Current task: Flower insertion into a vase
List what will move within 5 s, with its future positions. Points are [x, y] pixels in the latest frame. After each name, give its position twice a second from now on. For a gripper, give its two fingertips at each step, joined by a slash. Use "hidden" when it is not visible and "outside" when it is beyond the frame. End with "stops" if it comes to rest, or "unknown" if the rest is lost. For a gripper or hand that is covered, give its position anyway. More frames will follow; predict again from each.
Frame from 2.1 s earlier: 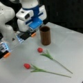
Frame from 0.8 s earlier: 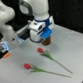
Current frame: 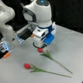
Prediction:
gripper: [43, 47]/[50, 41] [44, 50]/[51, 44] [46, 53]/[52, 47] [46, 55]/[53, 48] [47, 57]/[53, 51] [47, 60]/[54, 54] [48, 62]/[54, 55] [49, 63]/[55, 56] [49, 63]/[55, 57] [51, 62]/[54, 58] [52, 60]/[53, 60]

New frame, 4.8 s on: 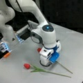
red tulip: [54, 60] [53, 58] [52, 53] [50, 48] [46, 40] [41, 32] [37, 25] [34, 19] [34, 15] [34, 11] [32, 11]
gripper: [52, 61]/[53, 59] [52, 58]/[52, 58] [50, 53]/[50, 53] [48, 47]/[49, 47] [45, 42]/[45, 42] [38, 32]/[39, 31] [34, 25]/[34, 25] [33, 19]/[33, 18] [32, 13]/[33, 13] [33, 12]/[34, 12] [32, 13]/[33, 12]

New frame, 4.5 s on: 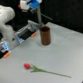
red tulip: [34, 11] [32, 11] [30, 11] [27, 11] [28, 10] [30, 11] [31, 12] [33, 13] [35, 16] [37, 19] [38, 20]
gripper: [33, 12]/[34, 12] [32, 13]/[33, 12] [30, 13]/[30, 12] [27, 13]/[27, 12] [27, 12]/[27, 11] [29, 12]/[29, 12] [29, 12]/[30, 12] [31, 13]/[31, 13] [33, 16]/[34, 15] [37, 19]/[37, 19] [38, 20]/[38, 20]

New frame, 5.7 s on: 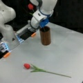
red tulip: [39, 23] [40, 24] [38, 24] [36, 24] [36, 25] stops
gripper: [39, 23]/[40, 23] [40, 24]/[41, 24] [40, 26]/[43, 25] [38, 28]/[45, 24] [39, 27]/[46, 22] [40, 26]/[47, 22] [37, 27]/[44, 23] [36, 30]/[43, 24] [34, 34]/[41, 28] [35, 39]/[42, 33] [35, 44]/[42, 37]

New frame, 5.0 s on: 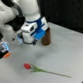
gripper: [35, 44]/[42, 37] [37, 48]/[44, 42] [41, 56]/[49, 49] [40, 63]/[48, 56] [41, 66]/[48, 58] [41, 68]/[48, 60] [42, 70]/[49, 62] [43, 72]/[50, 64] [43, 75]/[50, 67] [43, 75]/[50, 67] [45, 73]/[50, 67]

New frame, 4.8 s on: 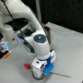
red tulip: [46, 71] [48, 69] [49, 69] stops
gripper: [44, 74]/[50, 67] [47, 71]/[49, 68] [48, 70]/[48, 69] stops

